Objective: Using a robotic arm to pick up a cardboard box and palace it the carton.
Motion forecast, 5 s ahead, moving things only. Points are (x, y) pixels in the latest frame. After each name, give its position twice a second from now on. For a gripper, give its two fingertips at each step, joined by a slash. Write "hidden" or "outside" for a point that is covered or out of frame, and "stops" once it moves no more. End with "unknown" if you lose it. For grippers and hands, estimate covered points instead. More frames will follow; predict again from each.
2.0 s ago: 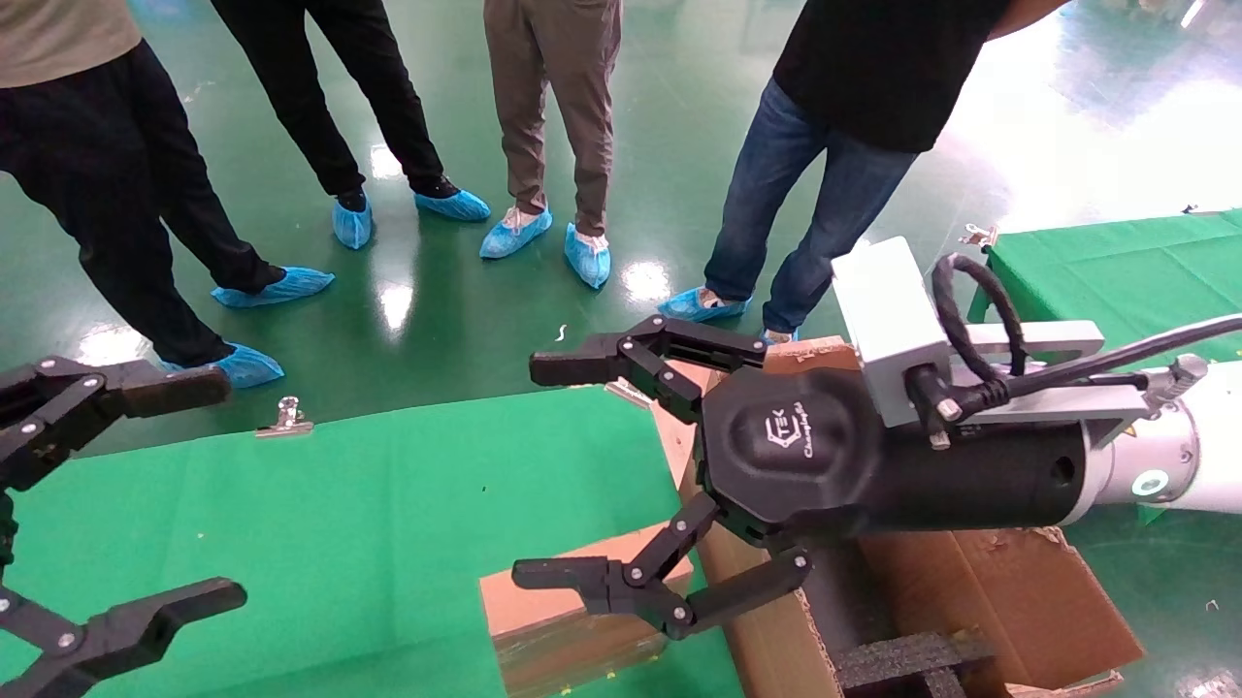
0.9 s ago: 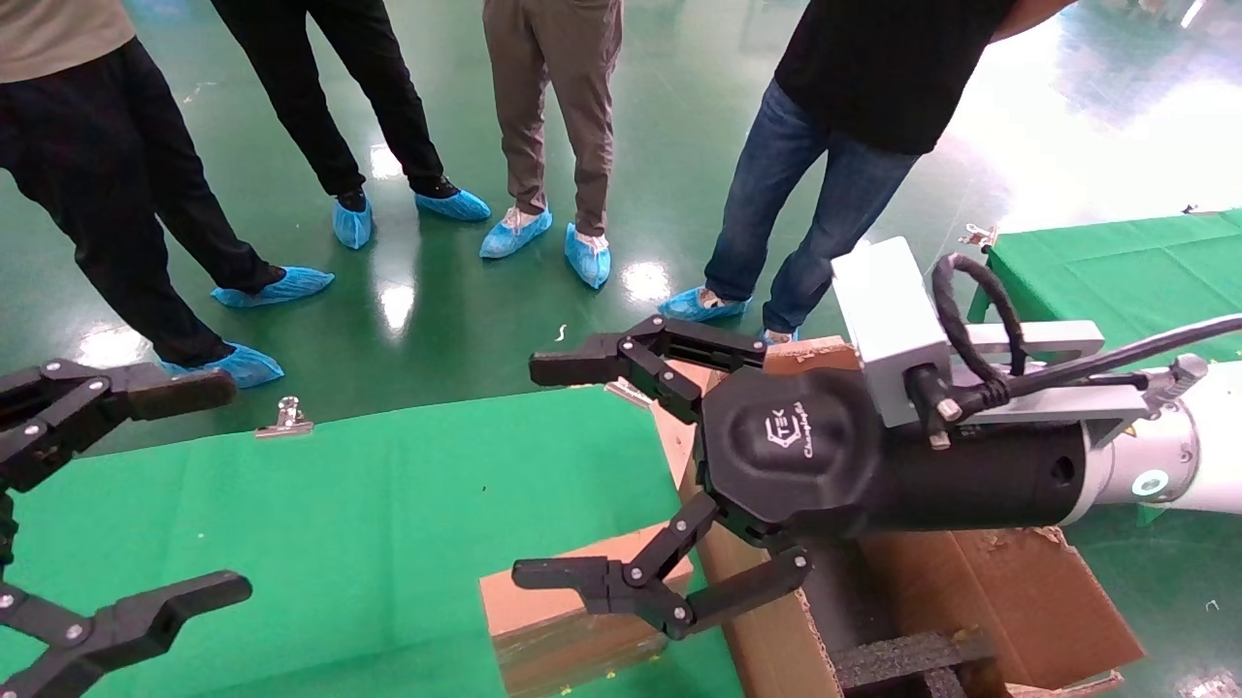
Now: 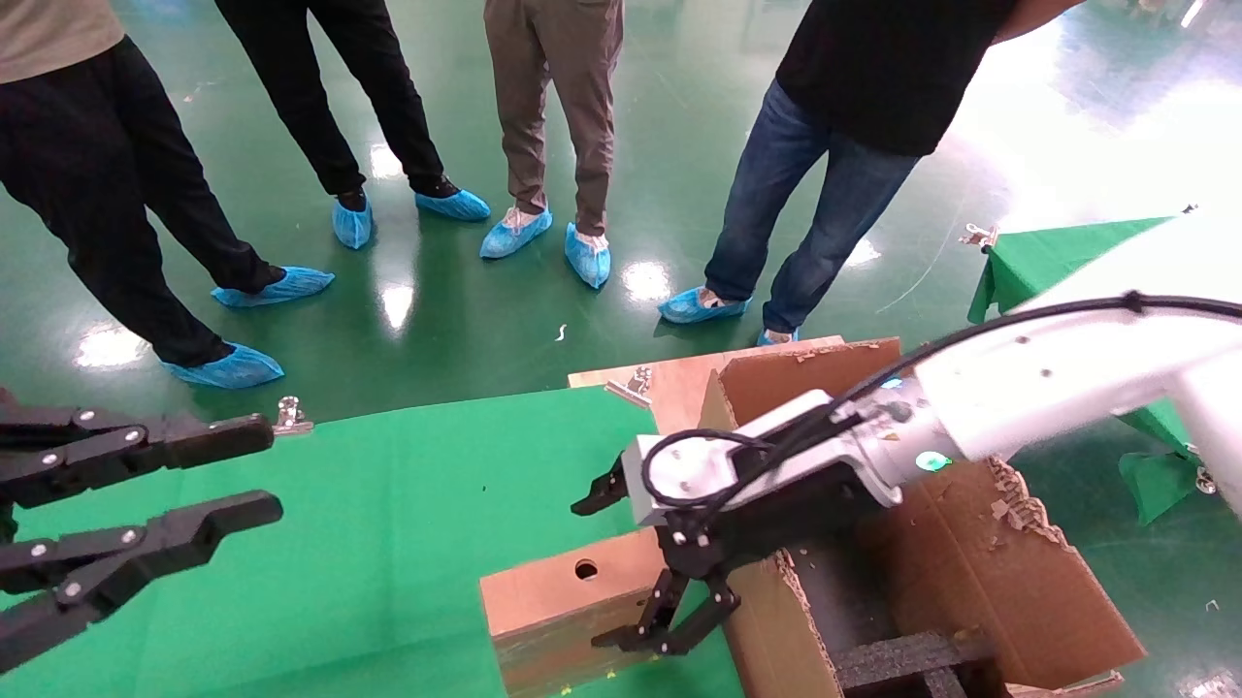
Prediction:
small brown cardboard box: (586, 611) (586, 611) (584, 611) (582, 612) (580, 613) (585, 492) (599, 377) (680, 307) (869, 328) (963, 425) (941, 419)
robot's left gripper: (114, 559)/(109, 470) (123, 522)/(121, 499) (123, 516)/(122, 504) (120, 537)/(117, 486) (102, 585)/(96, 453) (74, 625)/(69, 432) (66, 634)/(62, 428) stops
robot's right gripper: (596, 627)/(580, 522) (607, 616)/(579, 527) (619, 621)/(581, 539) (614, 619)/(580, 545) (601, 608)/(581, 561) (589, 555)/(580, 531) (613, 358)/(608, 335) (692, 281)/(688, 257) (892, 309)/(892, 287) (975, 398)/(975, 376) (964, 415)/(965, 395)

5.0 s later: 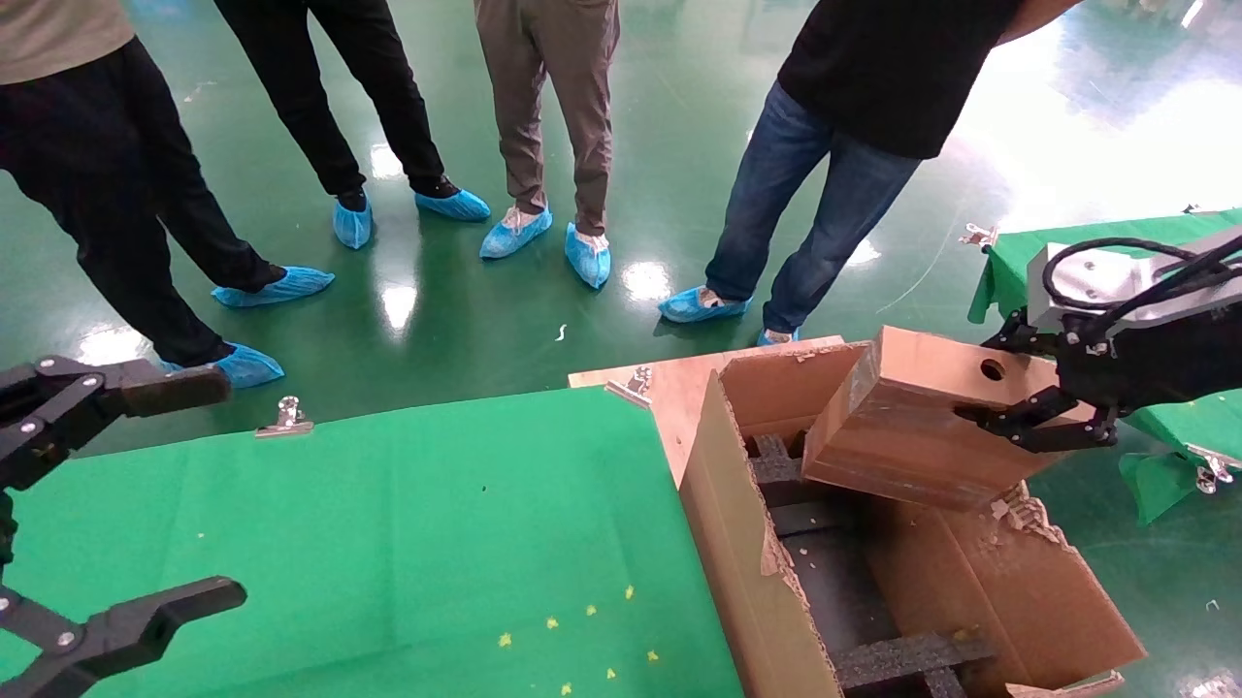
small brown cardboard box: (941, 419) (972, 459) (985, 472) (988, 479) (994, 502) (992, 514) (970, 519) (949, 524) (938, 531) (933, 539) (929, 545)
robot's right gripper: (964, 415)/(965, 395) (984, 440)/(993, 425) (991, 448)/(1007, 441) (992, 456)/(1010, 452) (999, 475)/(1017, 472) (998, 491)/(1013, 488) (974, 498)/(987, 494) (949, 500)/(961, 496) (932, 511)/(943, 508) (926, 528)/(937, 524) (919, 539)/(929, 535)

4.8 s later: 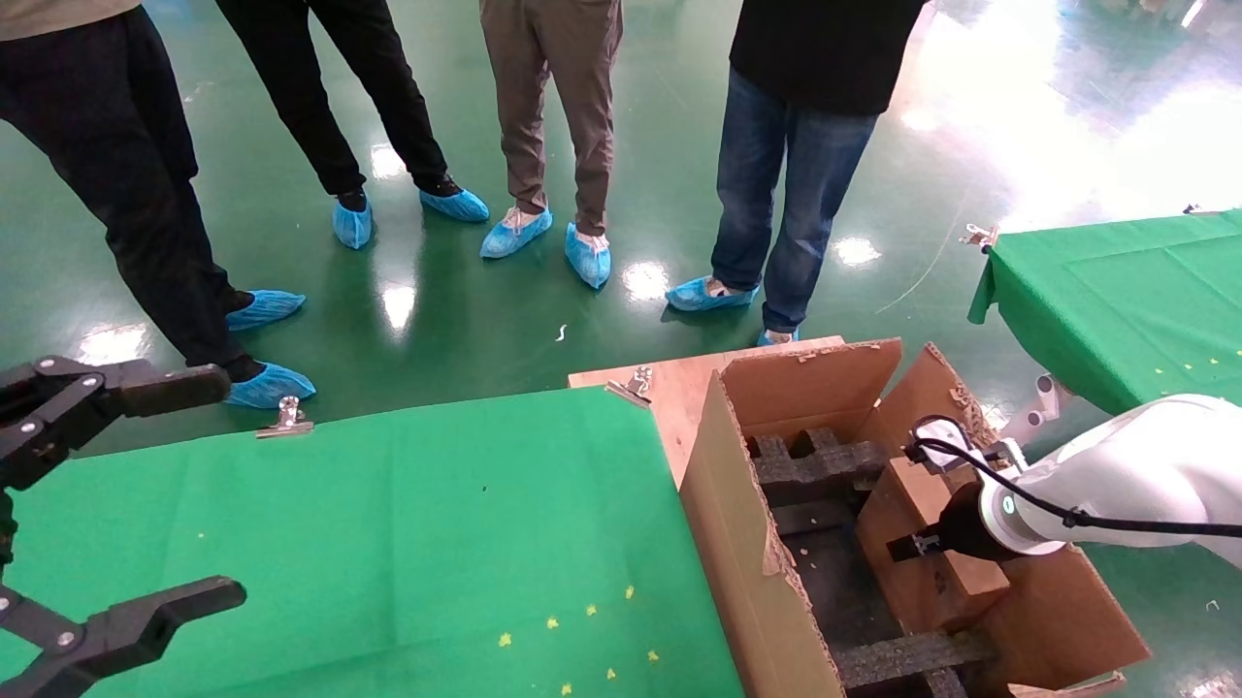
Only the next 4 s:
small brown cardboard box: (930, 545) (927, 545) (920, 549) (898, 566) stops
robot's right gripper: (922, 537)/(932, 533) (917, 539)/(929, 534) (912, 531)/(941, 521) (896, 472)/(948, 454) (834, 314)/(898, 292) (795, 252)/(863, 228) (762, 292)/(824, 264) (676, 375)/(728, 334) (593, 449)/(633, 383)

